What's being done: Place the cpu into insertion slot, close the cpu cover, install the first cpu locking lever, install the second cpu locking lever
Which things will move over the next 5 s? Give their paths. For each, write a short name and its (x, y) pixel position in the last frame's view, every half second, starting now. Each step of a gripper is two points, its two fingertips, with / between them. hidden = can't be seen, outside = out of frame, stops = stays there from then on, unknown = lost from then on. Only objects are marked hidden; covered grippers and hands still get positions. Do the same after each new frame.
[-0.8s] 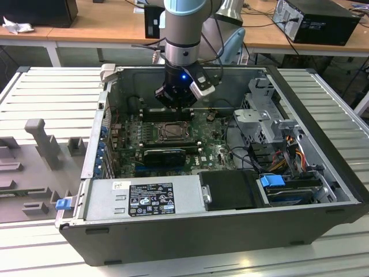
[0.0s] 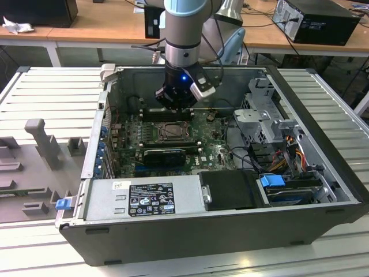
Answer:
gripper: (178, 119)/(178, 119) (178, 120)/(178, 120) (179, 121)/(178, 121) (179, 119)/(179, 119) (180, 114)/(179, 114) (180, 117)/(180, 117) (180, 119)/(180, 119) (181, 124)/(180, 124) (181, 130)/(180, 130) (181, 131)/(180, 131) (180, 133)/(180, 133)

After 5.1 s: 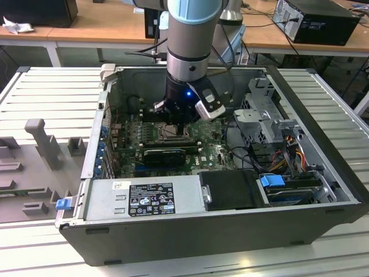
gripper: (180, 133)/(179, 133) (177, 134)/(177, 134) (172, 136)/(172, 136) (169, 137)/(169, 137) (165, 139)/(165, 139) (164, 138)/(163, 138) (161, 140)/(161, 140) stops

